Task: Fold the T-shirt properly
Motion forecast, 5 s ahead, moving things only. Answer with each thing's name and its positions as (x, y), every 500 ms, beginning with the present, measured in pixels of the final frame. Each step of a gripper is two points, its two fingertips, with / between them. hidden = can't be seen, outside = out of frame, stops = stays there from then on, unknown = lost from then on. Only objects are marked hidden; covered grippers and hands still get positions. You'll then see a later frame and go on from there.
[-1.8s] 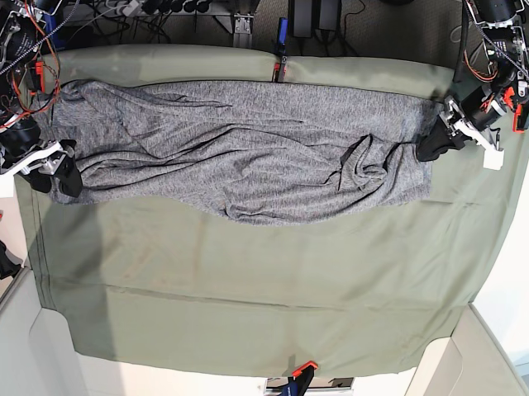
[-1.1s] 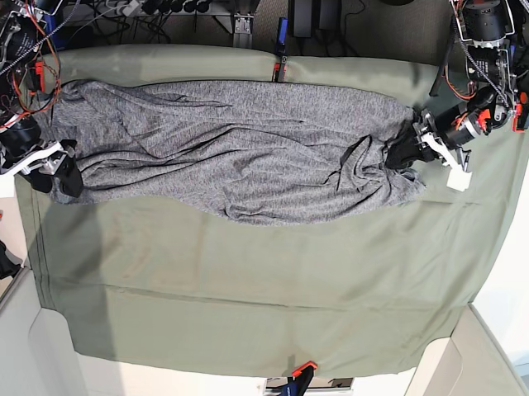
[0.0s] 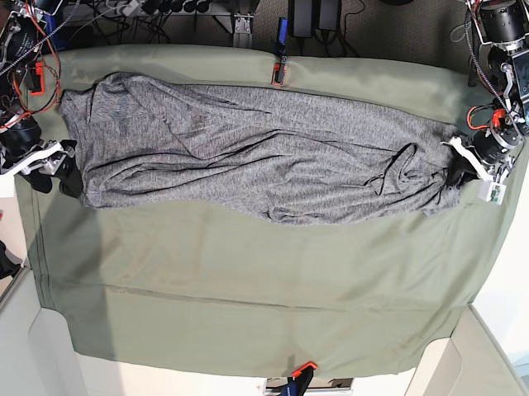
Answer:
grey T-shirt: (255, 150) (241, 149) (227, 148) (217, 148) (217, 148) (217, 148) (217, 148) (217, 148) (217, 148) (232, 150) (248, 153)
robot's left gripper: (448, 184)/(446, 184) (351, 202)/(348, 200) (267, 178)/(259, 168) (253, 183)/(231, 160) (266, 194)/(244, 170) (309, 168)/(296, 158) (300, 148)/(299, 147) (242, 123)/(241, 122) (230, 139)/(229, 138) (270, 166)/(269, 165) (351, 180)/(349, 179)
robot's right gripper: (71, 197)/(46, 193) (71, 197)/(46, 193) (72, 195)/(47, 191) (64, 193)/(39, 188) (85, 167)/(62, 161) (93, 171)/(70, 165) (94, 171)/(71, 165) (97, 172)/(75, 165) (102, 169)/(80, 163) (94, 163)/(89, 161) (102, 192)/(102, 192)

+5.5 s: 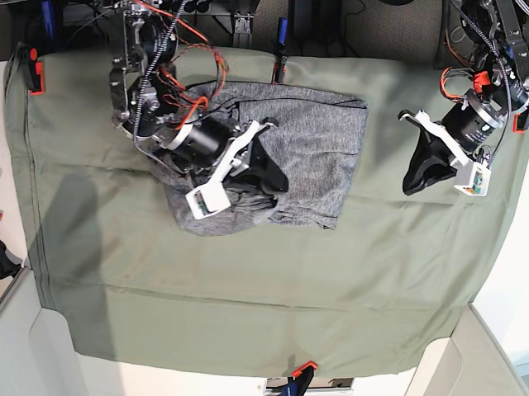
grey T-shirt: (264, 156) (275, 154) (281, 153) (282, 153) (286, 153) (289, 152) (289, 145) stops
robot's left gripper: (402, 188)/(401, 187) (411, 190)/(410, 189) (409, 179)/(408, 179) (408, 173)/(406, 173) (407, 170)/(406, 169) (425, 173)/(424, 173) (428, 175)/(427, 174) (425, 173)/(423, 173) (424, 172)/(423, 172) stops
robot's right gripper: (272, 197)/(271, 198) (354, 181)/(345, 189) (282, 220)/(256, 236) (239, 151)/(218, 165) (260, 158)/(259, 159) (339, 130)/(338, 131) (346, 168)/(328, 186) (317, 186)/(299, 200) (333, 218)/(326, 224) (325, 229)/(316, 237) (306, 191)/(306, 191)

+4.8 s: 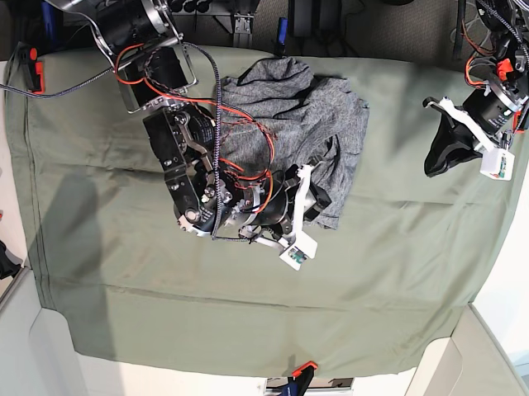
grey T-shirt: (289, 145) (289, 145) (289, 145) (290, 145) (291, 145) (291, 146) (292, 151) (294, 159) (296, 154) (296, 160) (295, 167)
robot's left gripper: (425, 171)/(424, 170) (423, 162)/(422, 161) (415, 151)/(413, 150) (302, 74)/(301, 73) (297, 87)/(296, 86) (326, 92)/(325, 91) (333, 118)/(332, 117) (341, 155)/(340, 154) (345, 135)/(344, 135) (343, 169)/(342, 168) (317, 208)/(316, 207)
robot's right gripper: (321, 209)/(312, 217) (317, 210)/(317, 210) (307, 264)/(307, 264) (216, 277)/(216, 277) (253, 228)/(253, 228) (252, 225)/(252, 225) (256, 214)/(256, 214) (255, 213)/(255, 213) (257, 201)/(257, 201) (264, 172)/(264, 172) (262, 166)/(261, 166)

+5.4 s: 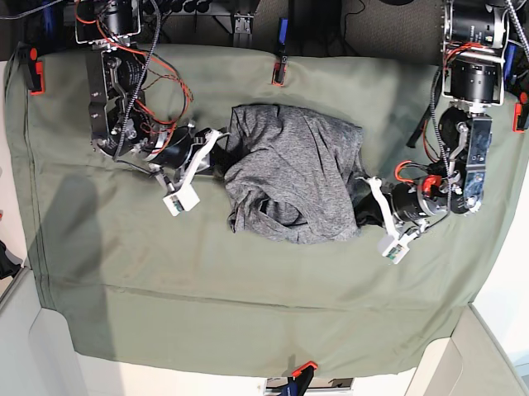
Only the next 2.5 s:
robot's left gripper: (349, 215)/(348, 214) (353, 225)/(352, 224) (335, 203)/(334, 202) (345, 207)/(344, 207) (354, 155)/(353, 154) (386, 40)/(385, 39)
robot's right gripper: (229, 175)/(229, 175) (227, 206)/(227, 206) (288, 207)/(288, 207) (285, 212)/(285, 212) (284, 198)/(284, 198) (181, 86)/(181, 86)

